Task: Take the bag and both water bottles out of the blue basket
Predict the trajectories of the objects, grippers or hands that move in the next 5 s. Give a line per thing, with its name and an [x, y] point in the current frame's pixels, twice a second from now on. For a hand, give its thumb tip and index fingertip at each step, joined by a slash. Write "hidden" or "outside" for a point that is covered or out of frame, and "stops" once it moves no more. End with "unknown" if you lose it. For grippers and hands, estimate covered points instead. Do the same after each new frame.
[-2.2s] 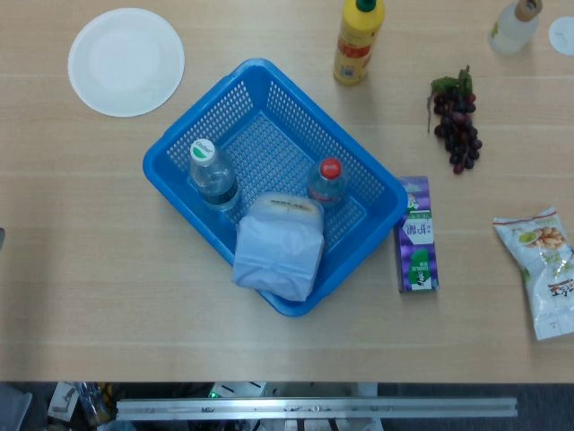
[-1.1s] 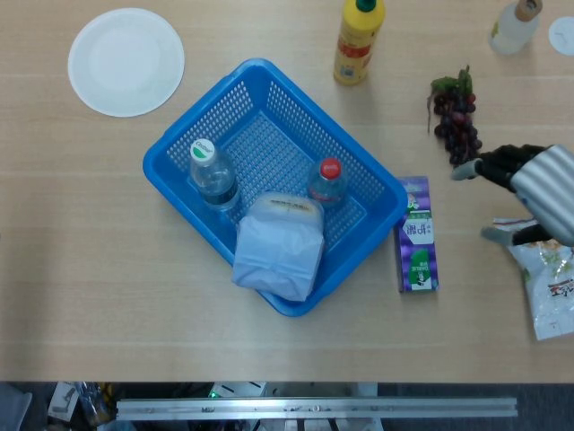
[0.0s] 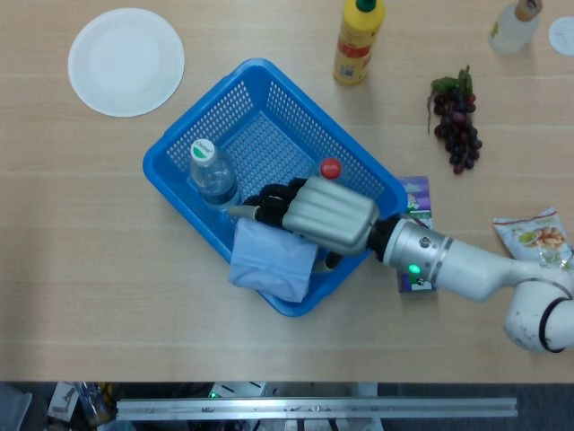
light blue soft bag of wipes: [276, 248] [271, 233] [296, 201] [407, 150] [507, 131] [510, 156] [485, 180] stops
right robot hand: [309, 268]/[228, 210] [299, 255]/[246, 199] [337, 227]/[262, 165] [444, 180]/[387, 105] [530, 163]/[498, 83] [545, 172]/[515, 87] [493, 176]/[447, 87] [400, 198]/[342, 117] [356, 204]/[300, 122] [333, 209]/[285, 131] [325, 213]/[285, 151]

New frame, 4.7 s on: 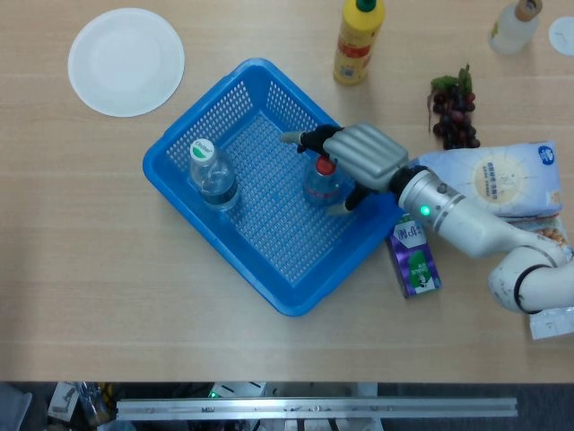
water bottle with red cap: [323, 180] [321, 184] [330, 188] [323, 185] [370, 146] [415, 121] [420, 126] [413, 136] stops
left robot hand: outside outside outside outside outside outside outside outside outside [69, 217]/[56, 127] [119, 210]/[108, 121]
right robot hand: [326, 211]/[282, 137] [324, 215]/[287, 160] [326, 208]/[312, 179] [316, 205]/[307, 176] [368, 167]/[354, 132] [410, 143]/[401, 106] [412, 144]/[408, 110] [403, 152]/[383, 82] [420, 147]/[392, 51] [494, 138]/[488, 21] [523, 144]/[527, 23]

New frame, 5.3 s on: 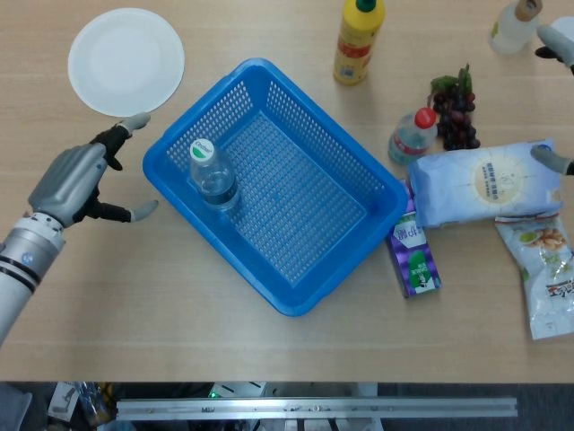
water bottle with white and green cap: [213, 175] [213, 175] [218, 176] [226, 176] [226, 175] [209, 164] [124, 126] [52, 156] [69, 193] [79, 206] [97, 202]
left robot hand: [156, 204]/[148, 117] [197, 194]/[191, 115] [226, 189]/[220, 112] [237, 193]/[235, 114] [234, 187]/[235, 133] [218, 175]/[219, 132] [135, 139]/[127, 90] [63, 168]/[48, 121] [81, 203]/[69, 161] [90, 215]/[77, 172] [88, 221]/[61, 149]
right robot hand: [532, 151]/[539, 30] [545, 152]/[555, 31] [557, 154]/[569, 34] [564, 157]/[572, 37] [566, 157]/[572, 37] [565, 156]/[572, 35] [563, 158]/[572, 37] [559, 162]/[572, 41] [556, 167]/[570, 47] [555, 171]/[568, 51] [556, 172]/[568, 54]

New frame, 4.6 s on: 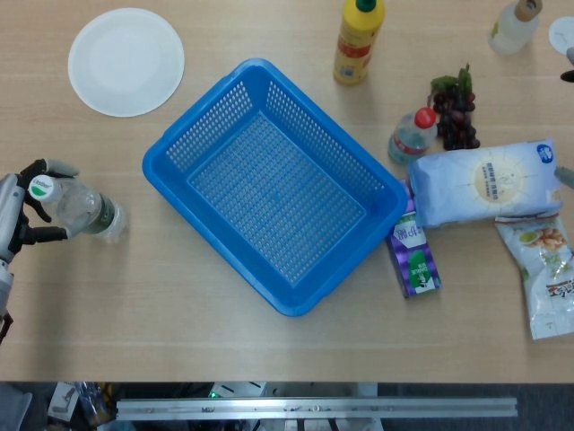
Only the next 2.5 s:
water bottle with white and green cap: [79, 207] [101, 201] stops
left robot hand: [91, 216]/[77, 172] [88, 223]/[57, 144] [40, 220]/[26, 146] outside outside outside

